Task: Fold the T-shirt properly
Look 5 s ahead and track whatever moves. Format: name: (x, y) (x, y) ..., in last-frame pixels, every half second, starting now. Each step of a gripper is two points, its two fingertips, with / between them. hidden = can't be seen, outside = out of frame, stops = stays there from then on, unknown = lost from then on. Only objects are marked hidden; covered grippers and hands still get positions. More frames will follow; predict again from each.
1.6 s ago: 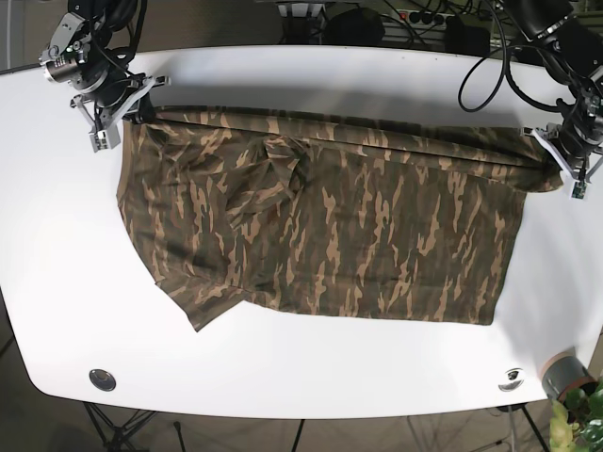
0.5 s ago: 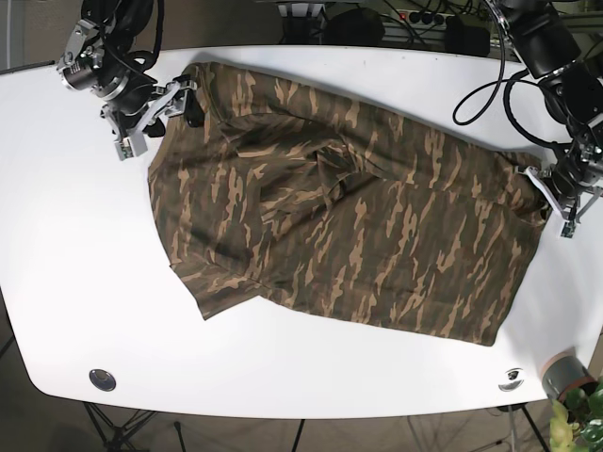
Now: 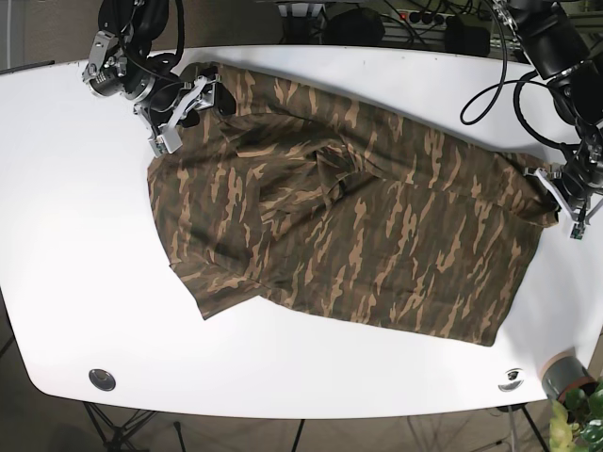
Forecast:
camouflage T-shirt: (335, 204) (336, 204) (336, 204) (335, 202) (333, 198) (330, 201) (325, 206) stops
robot's left gripper: (550, 210)/(549, 210) (551, 210)/(550, 210) (553, 209)/(552, 209) (565, 208)/(565, 208) (551, 183)/(550, 183) (550, 202)/(550, 202) (530, 209)/(530, 209) (549, 230)/(521, 223) (557, 230)/(532, 227) (561, 234)/(538, 235) (555, 210)/(532, 206)
robot's right gripper: (229, 114)/(197, 122) (246, 112)/(223, 120) (237, 109)/(235, 109) (205, 109)/(203, 109) (191, 107)/(189, 107) (179, 127)/(177, 128) (176, 136)/(174, 136) (175, 135)/(173, 136) (190, 144)/(153, 154) (175, 136)/(138, 143) (161, 127)/(125, 129)

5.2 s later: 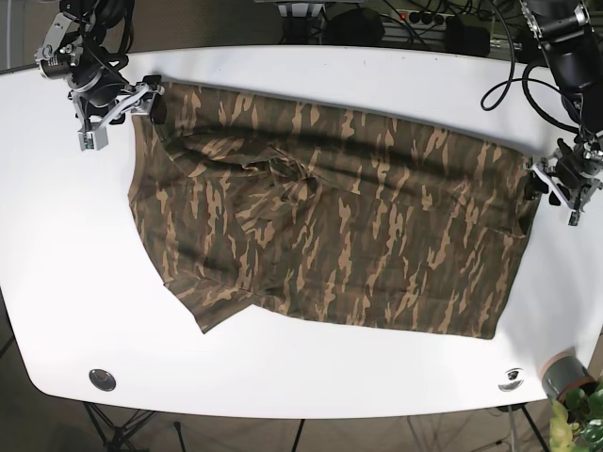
camouflage T-shirt: (322, 208) (321, 208) (320, 194) (320, 179) (313, 172) stops
robot's left gripper: (548, 206)/(527, 201) (535, 204)/(516, 199) (528, 190)/(518, 188) (547, 137)/(542, 136) (562, 120)/(544, 118) (552, 146)/(532, 142) (497, 149)/(476, 143) (493, 137)/(473, 132) stops
robot's right gripper: (160, 122)/(125, 120) (174, 108)/(137, 108) (164, 110)/(154, 109) (144, 104)/(141, 105) (145, 99)/(109, 107) (166, 138)/(124, 150) (228, 174)/(189, 189) (230, 189)/(194, 197) (254, 181)/(221, 192) (239, 187)/(237, 188) (220, 213)/(218, 214)

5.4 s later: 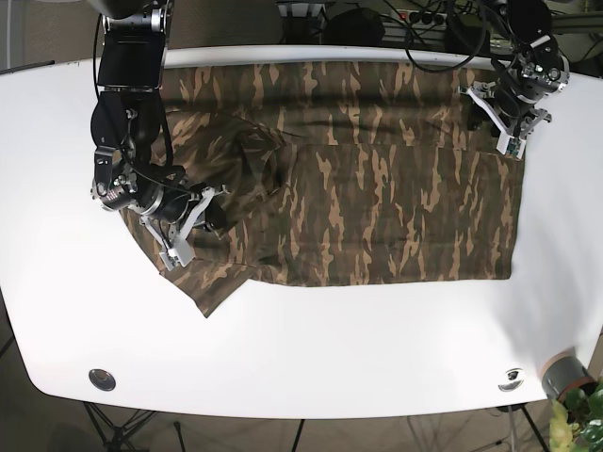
robot's left gripper: (493, 137)/(474, 132) (493, 137)/(474, 132) (505, 146)/(485, 140) (508, 155)/(488, 149) (509, 155)/(489, 149) (513, 172)/(492, 166) (543, 239)/(513, 231) (545, 263)/(510, 266) (518, 258)/(485, 261) (486, 269)/(472, 271) (481, 273)/(480, 273)
robot's right gripper: (221, 223)/(219, 223) (226, 233)/(209, 237) (198, 243)/(166, 252) (186, 272)/(156, 276) (175, 276)/(147, 275) (190, 273)/(176, 273) (183, 272)/(179, 272) (184, 271)/(180, 271) (184, 272)/(181, 271) (184, 271)/(181, 271) (175, 284)/(171, 284)

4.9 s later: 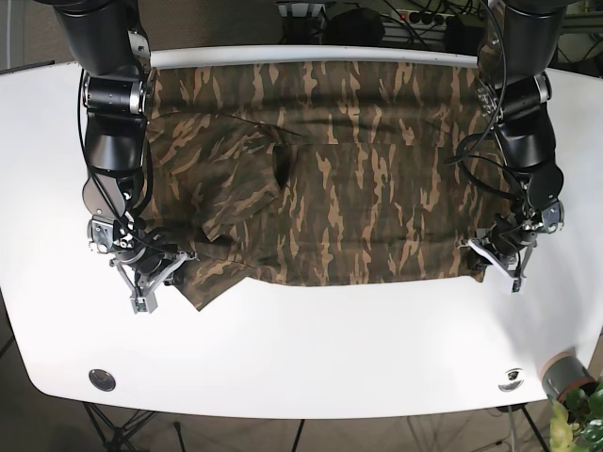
camouflage T-shirt: (312, 172) (313, 175) (314, 164) (314, 162) (315, 160) (316, 158) (318, 157) (320, 156) (320, 140) (321, 129) (320, 126)
robot's left gripper: (474, 270)/(473, 270) (489, 270)/(488, 270) (498, 251)/(497, 251) (499, 232)/(498, 231) (498, 226)/(497, 226) (498, 229)/(497, 228) (498, 238)/(497, 238) (500, 239)/(499, 239) (514, 206)/(513, 206) (517, 166)/(517, 166) (530, 161)/(504, 154)
robot's right gripper: (179, 279)/(175, 279) (147, 285)/(144, 285) (130, 263)/(127, 263) (140, 240)/(135, 240) (179, 273)/(142, 273) (185, 266)/(163, 264) (165, 281)/(163, 281) (151, 253)/(149, 253) (150, 190)/(148, 190) (158, 152)/(156, 152) (169, 139)/(140, 137)

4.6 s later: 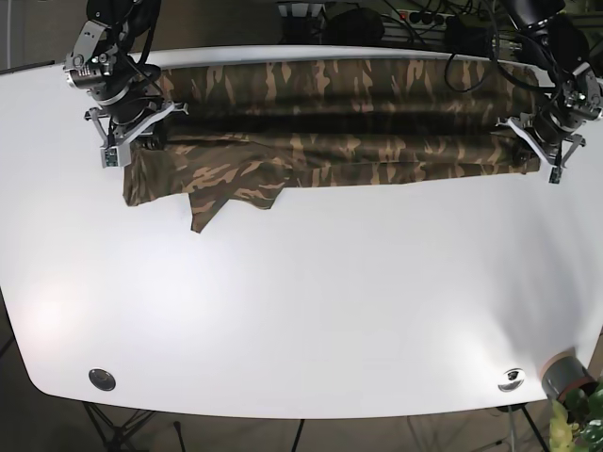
robot's left gripper: (519, 161)/(519, 161) (530, 162)/(503, 155) (499, 169)/(473, 159) (499, 155)/(473, 147) (498, 158)/(472, 150) (497, 163)/(472, 155) (501, 169)/(476, 161) (509, 173)/(485, 167) stops
robot's right gripper: (157, 147)/(155, 147) (170, 143)/(140, 142) (202, 188)/(172, 186) (211, 218)/(183, 214) (224, 219)/(198, 215) (201, 226)/(199, 226) (181, 188)/(178, 188) (170, 163)/(161, 162) (140, 156)/(113, 148) (217, 166)/(189, 168) (221, 122)/(192, 126)

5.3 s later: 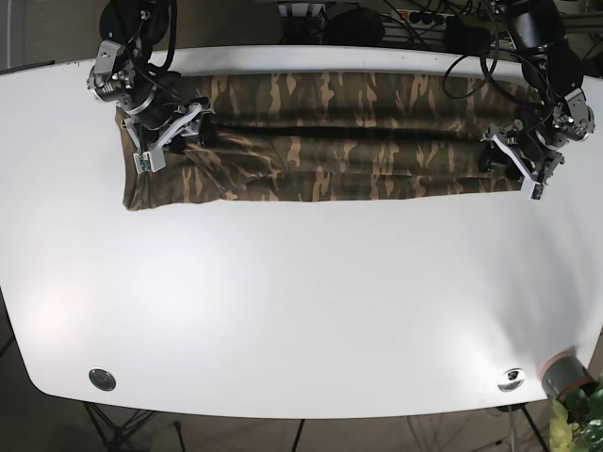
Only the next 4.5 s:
camouflage T-shirt: (324, 137) (317, 166) (318, 176) (318, 176) (318, 176) (317, 176) (317, 176) (286, 178) (268, 178) (265, 178)
robot's left gripper: (509, 176)/(485, 170) (492, 208)/(468, 201) (514, 238)/(488, 232) (547, 203)/(516, 204) (532, 196)/(505, 201) (514, 196)/(505, 197) (512, 199)/(508, 199) (426, 214)/(421, 212) (367, 217)/(362, 214) (365, 220)/(351, 212)
robot's right gripper: (207, 138)/(180, 139) (196, 174)/(170, 173) (199, 178)/(172, 177) stops

